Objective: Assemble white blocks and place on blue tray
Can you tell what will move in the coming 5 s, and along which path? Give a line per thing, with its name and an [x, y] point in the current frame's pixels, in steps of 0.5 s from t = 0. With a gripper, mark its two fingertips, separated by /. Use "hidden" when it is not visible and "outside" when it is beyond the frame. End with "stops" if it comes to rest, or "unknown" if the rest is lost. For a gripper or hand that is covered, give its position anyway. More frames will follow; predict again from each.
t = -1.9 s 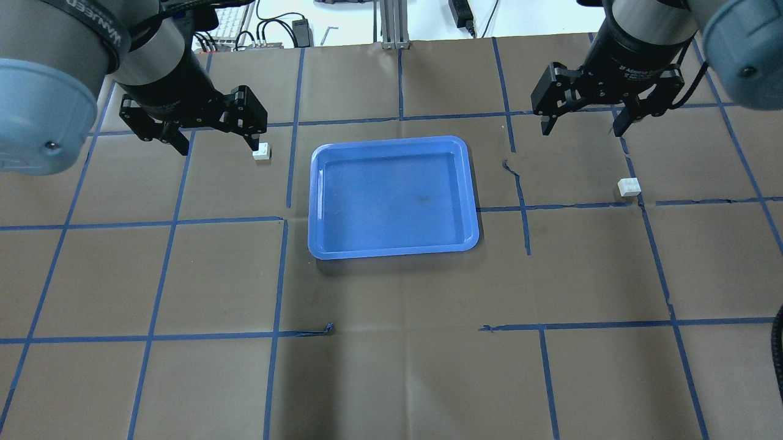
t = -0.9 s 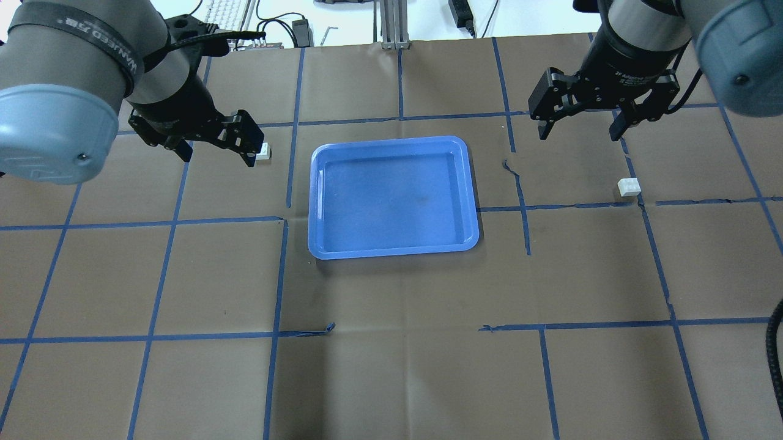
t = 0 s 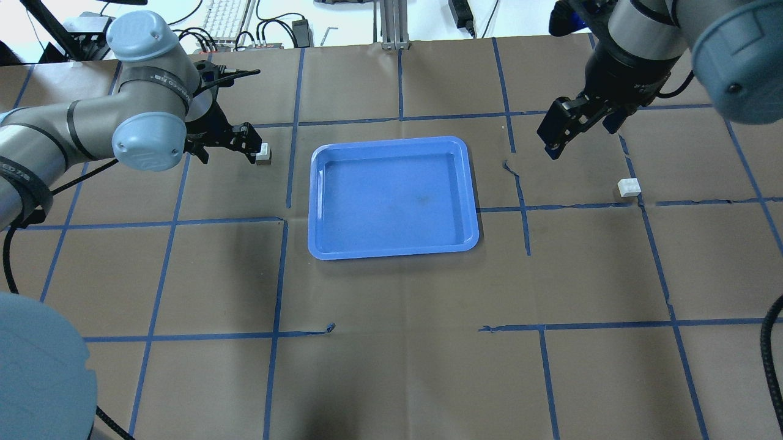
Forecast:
white block: [262, 152] [262, 152] [262, 152] [262, 152] [258, 150] [290, 147] [334, 150] [364, 177] [380, 197] [384, 204] [384, 207]
white block: [629, 187] [629, 187] [629, 187] [629, 187] [629, 187] [629, 187] [629, 187] [629, 189] [637, 167] [617, 166] [585, 175]
robot's left gripper: [216, 158]/[257, 157] [229, 156]/[267, 157] [232, 152]/[269, 154] [239, 154]/[268, 156] [246, 154]/[260, 155] [257, 143]/[270, 148] [325, 152]/[334, 164] [361, 179]/[363, 193] [376, 190]/[377, 204] [375, 199]/[377, 213] [373, 191]/[378, 219]
robot's right gripper: [558, 157]/[602, 126] [612, 155]/[623, 110] [694, 154]/[680, 109] [677, 166]/[663, 125] [652, 185]/[640, 147] [644, 204]/[631, 167] [639, 205]/[629, 175] [635, 196]/[630, 181] [644, 175]/[640, 160] [625, 172]/[621, 157] [586, 182]/[582, 167]

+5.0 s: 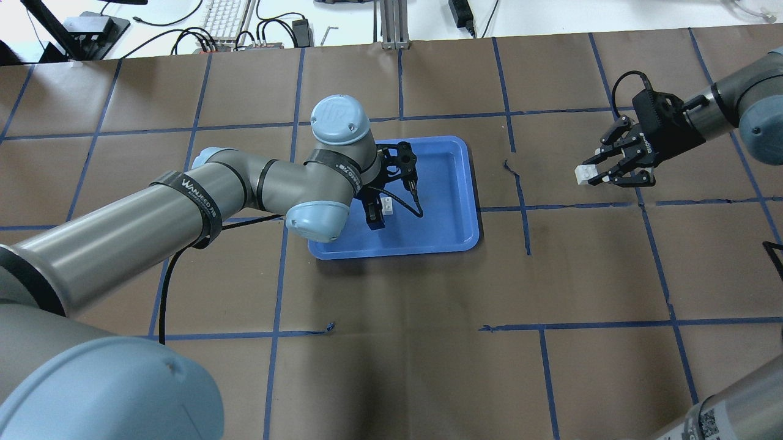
white block: [586, 175] [538, 177] [480, 176] [432, 187] [413, 198] [409, 203] [404, 206] stops
robot's left gripper: [373, 191]/[378, 219] [357, 164]/[366, 203] [304, 147]/[324, 190] [257, 145]/[305, 176] [247, 144]/[309, 145] [220, 135]/[283, 128] [196, 127]/[260, 123] [184, 124]/[248, 120] stops
robot's right gripper: [587, 182]/[582, 167] [546, 185]/[542, 170] [483, 184]/[482, 169] [426, 193]/[427, 178] [412, 208]/[413, 193] [407, 212]/[408, 197] [403, 215]/[404, 200] stops

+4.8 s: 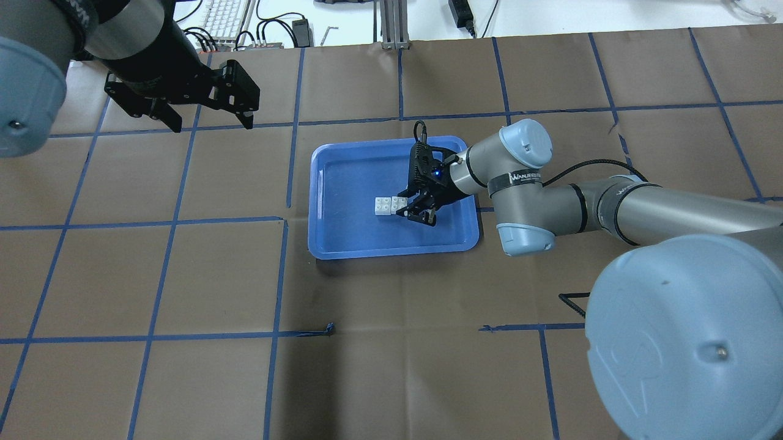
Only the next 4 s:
robot's right gripper: [400, 212]/[401, 197] [400, 213]/[401, 198] [400, 214]/[402, 196] [401, 214]/[405, 184] [417, 189]/[427, 152] [461, 180]/[483, 148] [510, 176]/[552, 152] [539, 163]/[600, 153] [546, 155]/[610, 149]

